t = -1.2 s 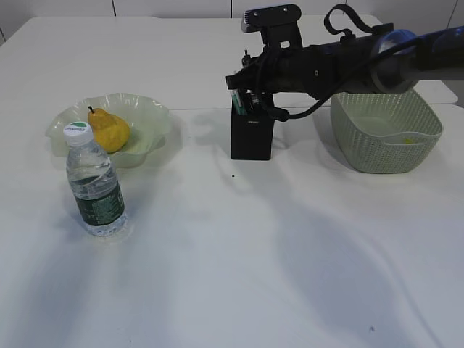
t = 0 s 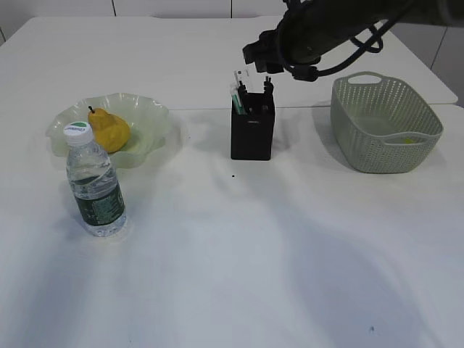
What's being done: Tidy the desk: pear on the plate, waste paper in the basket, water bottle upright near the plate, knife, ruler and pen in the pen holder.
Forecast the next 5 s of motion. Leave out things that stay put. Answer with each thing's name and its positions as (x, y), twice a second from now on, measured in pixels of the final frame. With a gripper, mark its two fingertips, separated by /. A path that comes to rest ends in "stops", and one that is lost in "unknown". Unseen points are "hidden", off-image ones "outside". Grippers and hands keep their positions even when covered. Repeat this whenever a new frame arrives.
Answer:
robot's right gripper: (261, 66)/(281, 61) (295, 92)/(318, 86) (354, 103)/(378, 100) (402, 126)/(429, 122) (423, 149)/(450, 144) (458, 155)/outside outside outside stops

